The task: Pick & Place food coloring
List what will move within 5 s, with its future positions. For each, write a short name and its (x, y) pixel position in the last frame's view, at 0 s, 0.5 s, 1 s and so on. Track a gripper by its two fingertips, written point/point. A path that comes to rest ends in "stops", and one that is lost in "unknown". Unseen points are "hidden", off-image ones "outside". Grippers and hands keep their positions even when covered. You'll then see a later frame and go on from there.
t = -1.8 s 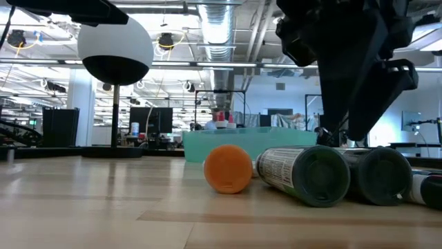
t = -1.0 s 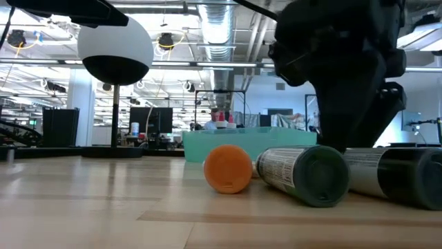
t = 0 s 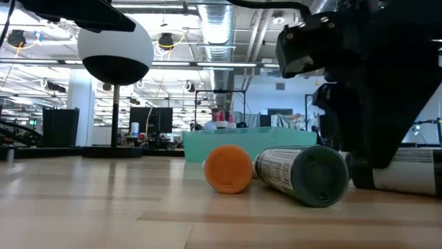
black food coloring bottle: (405, 171) (409, 168) (413, 169) (415, 169) (414, 168) (415, 168) (417, 168) (418, 168) (393, 144) (361, 115) (330, 85)
robot's right gripper: (377, 168)/(353, 167) (408, 171)/(368, 166) (402, 168)/(375, 168) (382, 166)/(361, 168) (373, 178)/(354, 177) (371, 178)/(357, 177) (378, 178)/(365, 177) (378, 178)/(366, 177) (378, 178)/(365, 176) (374, 164)/(362, 164) (302, 78)/(297, 84)

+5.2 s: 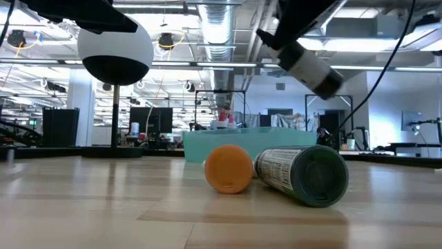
black food coloring bottle: (307, 67) (291, 60) (279, 76) (268, 95) (256, 112) (241, 123) (245, 127) (244, 128) (244, 134) stops
robot's left gripper: (136, 27)/(124, 20) (136, 27)/(124, 20) (138, 28)/(126, 21) (148, 32)/(140, 25) (150, 34)/(143, 28) stops
robot's right gripper: (273, 51)/(270, 56) (262, 43)/(262, 45) (280, 47)/(281, 49) (265, 70)/(269, 72) (249, 93)/(254, 96) (236, 104)/(243, 107) (239, 109)/(246, 111) (240, 110)/(246, 112) (239, 119)/(246, 121) (240, 121)/(247, 123) (238, 123)/(245, 125)

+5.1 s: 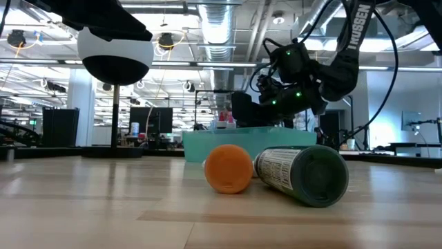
robot's left gripper: (151, 36)/(145, 30) (151, 36)/(145, 30) (151, 36)/(145, 30) (151, 36)/(145, 30) (151, 36)/(145, 30) (151, 36)/(144, 29) (150, 36)/(142, 28) (147, 34)/(133, 23) (146, 34)/(133, 23) (145, 39)/(131, 29) (145, 52)/(131, 46)
robot's right gripper: (238, 123)/(245, 125) (236, 123)/(246, 126) (237, 124)/(248, 126) (234, 119)/(246, 121) (232, 81)/(244, 84) (249, 59)/(258, 64) (264, 39)/(268, 62) (262, 83)/(268, 104) (258, 91)/(272, 107) (272, 111)/(289, 124) (271, 146)/(288, 154)

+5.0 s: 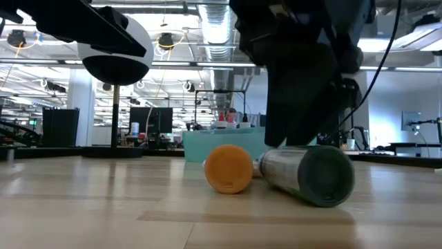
green food coloring bottle: (304, 174) (328, 174) (378, 174) (393, 171) (395, 171) (394, 171) (393, 171) (393, 171) (405, 171) (411, 171) (409, 170)
robot's right gripper: (271, 146)/(288, 154) (296, 153)/(310, 159) (368, 166)/(352, 167) (390, 162)/(365, 161) (347, 146)/(329, 150) (344, 144)/(324, 149) (349, 159)/(329, 162) (344, 159)/(326, 162) (371, 204)/(348, 198) (375, 191)/(347, 187) (381, 191)/(354, 187)

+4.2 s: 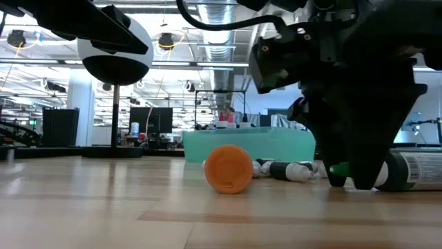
green food coloring bottle: (412, 171) (410, 170) (409, 170) (407, 169) (407, 169) (407, 169) (405, 166) (403, 163) (349, 122) (308, 72) (289, 40)
robot's right gripper: (366, 190)/(343, 187) (378, 191)/(350, 187) (378, 190)/(356, 187) (376, 190)/(357, 187) (381, 191)/(354, 187) (377, 190)/(358, 187) (377, 190)/(357, 187) (366, 179)/(349, 178) (320, 132)/(308, 135) (276, 68)/(269, 74) (278, 6)/(275, 11)

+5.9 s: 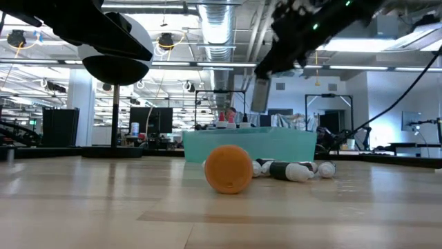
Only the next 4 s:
green food coloring bottle: (261, 90) (240, 118) (235, 129) (235, 130) (235, 131) (235, 134) stops
robot's right gripper: (255, 72)/(259, 74) (235, 106)/(240, 107) (228, 116)/(233, 116) (229, 115)/(234, 115) (229, 114)/(234, 114) (229, 121)/(233, 120) (227, 121)/(232, 120) (227, 122)/(233, 120) (224, 116)/(230, 115)

